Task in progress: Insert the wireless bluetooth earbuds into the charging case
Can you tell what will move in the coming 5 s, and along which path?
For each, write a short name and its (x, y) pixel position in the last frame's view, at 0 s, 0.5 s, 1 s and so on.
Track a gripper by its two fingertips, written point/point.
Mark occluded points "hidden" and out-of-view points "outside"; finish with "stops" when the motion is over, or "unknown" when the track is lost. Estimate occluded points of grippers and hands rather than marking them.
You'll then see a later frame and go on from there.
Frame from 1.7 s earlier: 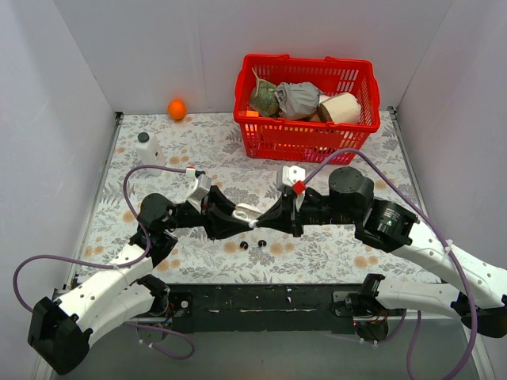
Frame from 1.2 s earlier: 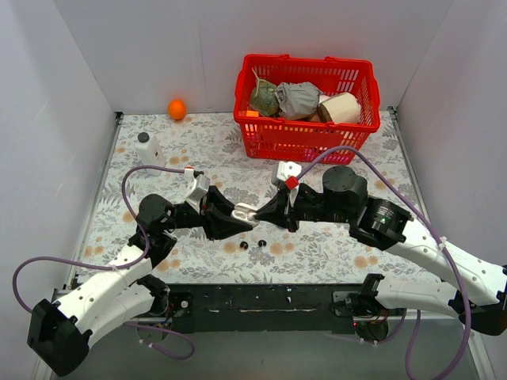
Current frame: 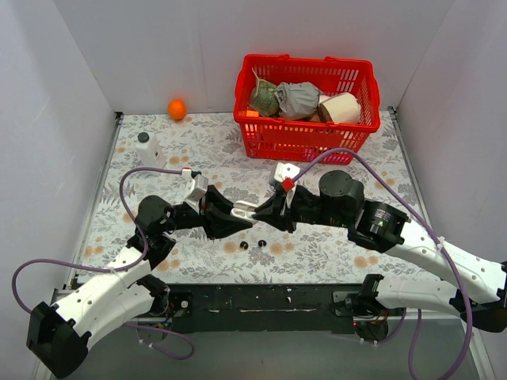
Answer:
robot's right gripper: (253, 216)/(254, 211) (252, 220)/(256, 208) (257, 175)/(257, 175) (247, 194)/(247, 194) (244, 201)/(244, 201) (242, 205)/(242, 205) (242, 206)/(242, 206) (242, 206)/(242, 206) (246, 205)/(252, 194) (243, 214)/(251, 197) (243, 216)/(251, 199)

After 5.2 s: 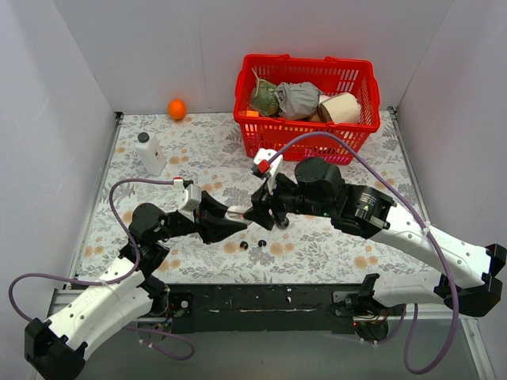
white charging case: (238, 215) (236, 219) (233, 223) (232, 221) (231, 221) (231, 223) (232, 223) (232, 222) (232, 221) stops
robot's left gripper: (246, 216)/(247, 225) (243, 220)/(244, 229) (238, 222)/(240, 232) (239, 219)/(241, 229) (238, 220)/(240, 230) (239, 222)/(240, 233) (240, 222)/(241, 233) (240, 222)/(241, 233) (239, 221)/(241, 231) (239, 218)/(240, 229) (239, 216)/(241, 227)
robot's right gripper: (243, 214)/(252, 197) (244, 209)/(252, 194) (239, 223)/(240, 211) (233, 231)/(234, 226) (238, 222)/(238, 222) (241, 225)/(242, 223) (240, 228)/(242, 222) (241, 224)/(241, 224) (241, 222)/(241, 222) (242, 219)/(242, 219) (240, 226)/(245, 213)

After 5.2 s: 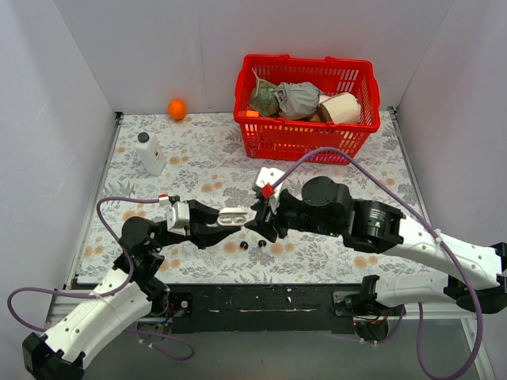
robot's right gripper: (244, 224)/(250, 208) (228, 224)/(230, 215) (228, 225)/(230, 216) (229, 223)/(231, 214) (229, 224)/(231, 217) (229, 219)/(229, 218) (229, 219)/(230, 219) (227, 225)/(232, 213) (251, 183)/(251, 183) (238, 202)/(238, 202) (234, 215)/(234, 215)

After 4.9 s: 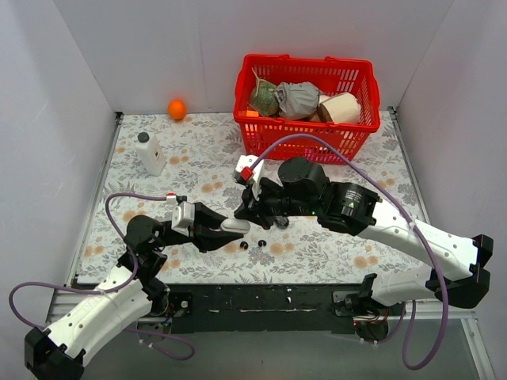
robot's right gripper: (234, 215)/(234, 215) (234, 214)/(234, 214) (238, 218)/(238, 218) (234, 230)/(234, 230) (237, 221)/(237, 221) (228, 226)/(229, 222) (223, 234)/(226, 222) (228, 225)/(231, 215) (233, 221)/(238, 209) (228, 230)/(232, 218) (229, 225)/(234, 213)

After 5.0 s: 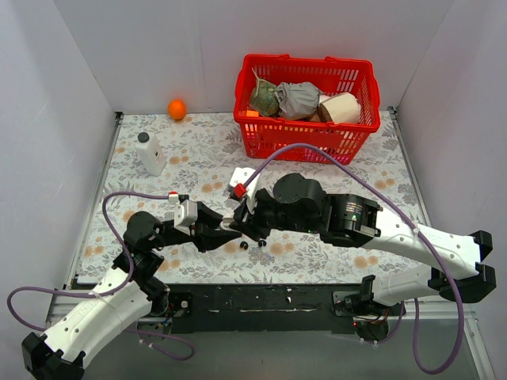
robot's right gripper: (229, 225)/(234, 212) (227, 224)/(232, 212) (226, 223)/(232, 210) (230, 214)/(231, 214) (229, 220)/(235, 207) (237, 210)/(246, 195) (257, 211)/(265, 202) (262, 211)/(270, 203) (264, 213)/(273, 205) (266, 216)/(275, 208) (273, 222)/(286, 212)

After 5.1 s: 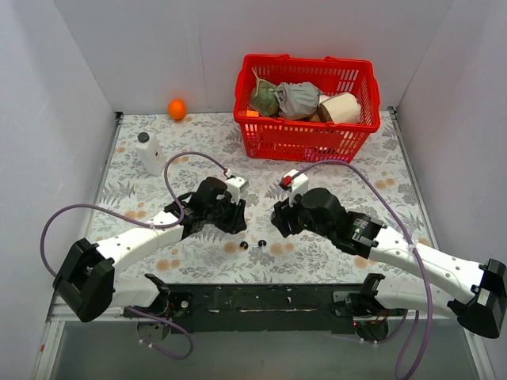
white charging case: hidden (250, 222) (251, 222) (251, 221) (252, 221) (237, 215) (227, 215) (222, 220) (214, 215) stops
white earbud: hidden hidden hidden hidden hidden hidden (232, 217) (228, 222) (221, 217) stops
robot's left gripper: (240, 224)/(246, 228) (248, 229)/(252, 233) (251, 230)/(255, 235) (251, 231)/(255, 235) (250, 229)/(255, 234) (237, 219)/(243, 223) (232, 220)/(237, 226) (228, 218)/(232, 226) (216, 213)/(221, 220) stops
robot's right gripper: (272, 220)/(284, 211) (260, 227)/(270, 216) (257, 227)/(265, 216) (257, 224)/(260, 220) (261, 215)/(261, 215) (278, 198)/(278, 198) (264, 204)/(264, 204) (263, 209)/(263, 209) (256, 212)/(257, 212) (252, 215)/(260, 218) (265, 221)/(265, 221)

